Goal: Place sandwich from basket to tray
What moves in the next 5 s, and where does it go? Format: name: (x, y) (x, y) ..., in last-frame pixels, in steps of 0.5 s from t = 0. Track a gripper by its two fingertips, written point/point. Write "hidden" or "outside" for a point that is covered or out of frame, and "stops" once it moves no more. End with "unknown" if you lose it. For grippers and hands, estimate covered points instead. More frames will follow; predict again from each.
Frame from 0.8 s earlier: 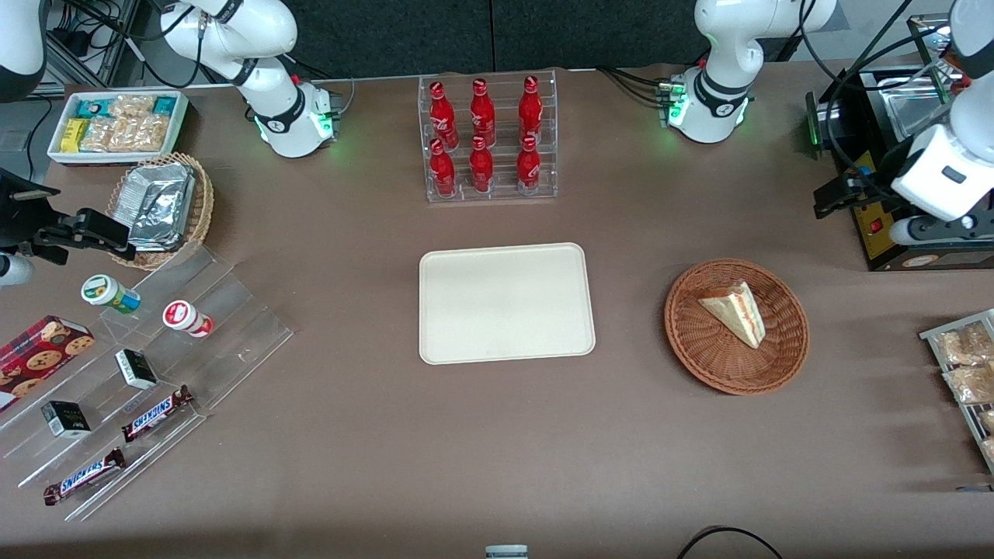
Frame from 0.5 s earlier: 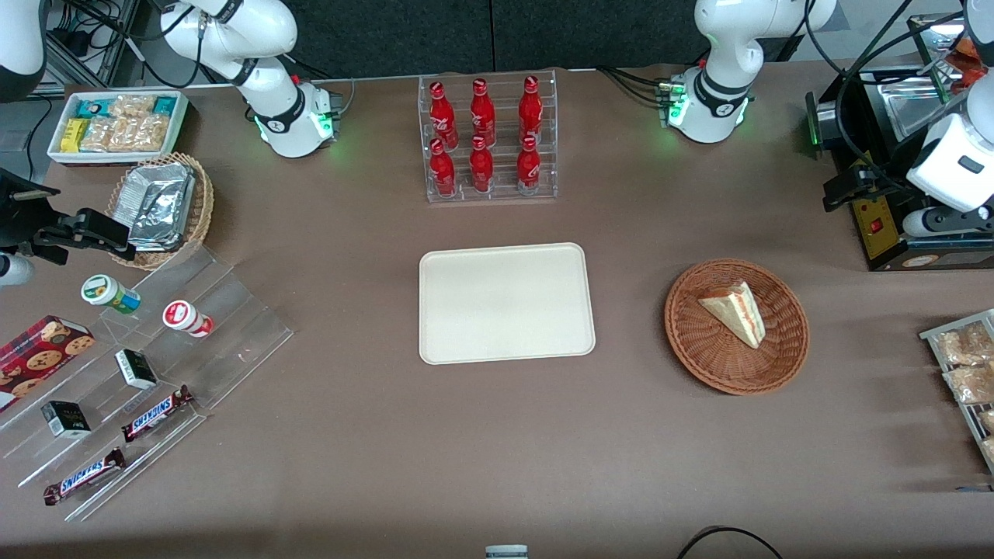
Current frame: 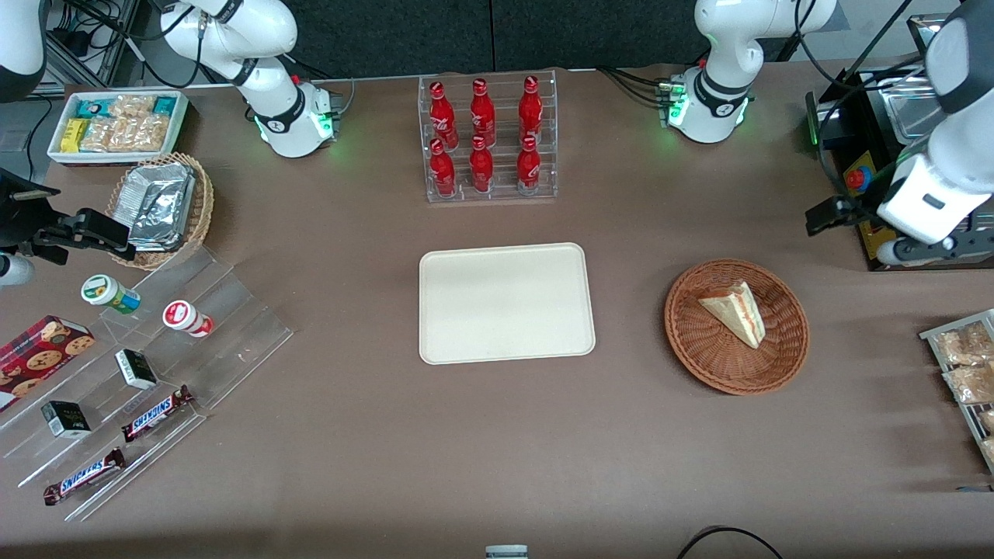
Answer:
triangular sandwich: (736, 312) (736, 312) (736, 312) (736, 312) (736, 312) (736, 313) (729, 313) (711, 309) (653, 301) (572, 291) (542, 291)
gripper: (811, 231)/(868, 223) (784, 275)/(828, 255) (756, 304)/(787, 274) (736, 310)/(766, 280) (728, 312)/(757, 284) (723, 312)/(749, 288) (727, 307)/(737, 298) (719, 295)/(725, 291) (651, 276)/(658, 272) (567, 266)/(574, 264) (524, 265)/(531, 264)

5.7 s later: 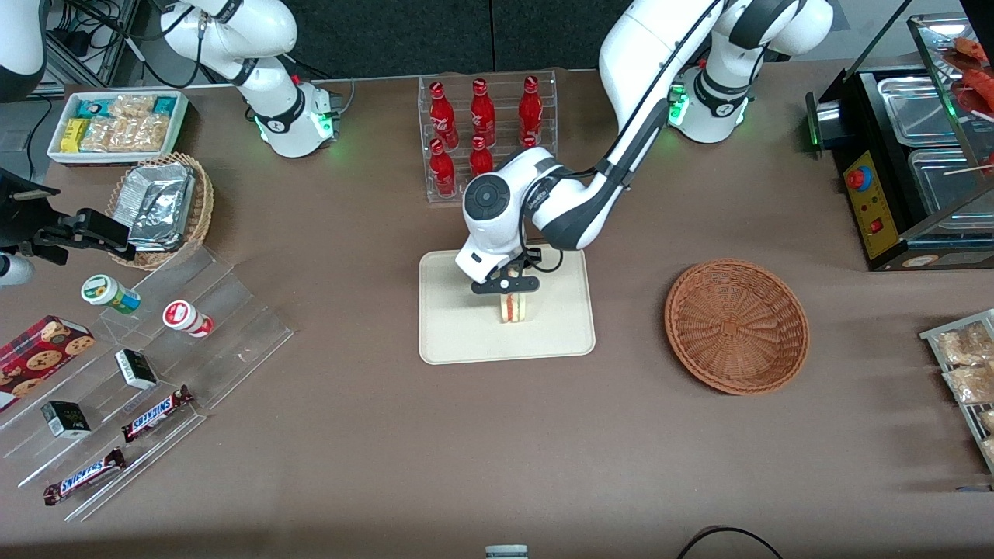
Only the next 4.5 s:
gripper: (509, 272)/(516, 271) (505, 275)/(516, 274) (484, 273)/(522, 271) (481, 275)/(524, 272) (543, 285)/(591, 284) (620, 311)/(673, 311) (710, 304)/(766, 305) (746, 271)/(804, 272) (771, 227)/(831, 225) (817, 211)/(878, 210)

